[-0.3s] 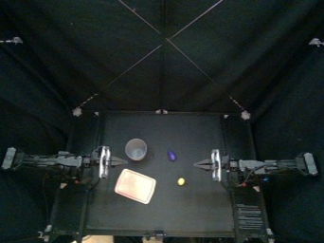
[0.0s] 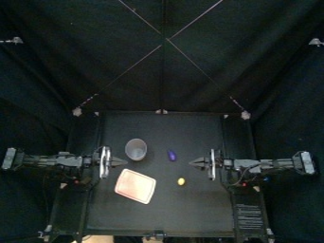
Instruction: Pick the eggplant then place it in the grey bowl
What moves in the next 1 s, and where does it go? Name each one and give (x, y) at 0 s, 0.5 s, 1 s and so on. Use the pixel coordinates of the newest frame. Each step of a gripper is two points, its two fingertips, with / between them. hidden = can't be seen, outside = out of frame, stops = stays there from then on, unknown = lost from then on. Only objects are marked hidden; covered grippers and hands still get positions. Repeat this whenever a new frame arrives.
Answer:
right gripper: (189, 162)/(189, 164) (182, 154)/(181, 157) (178, 152)/(172, 161)

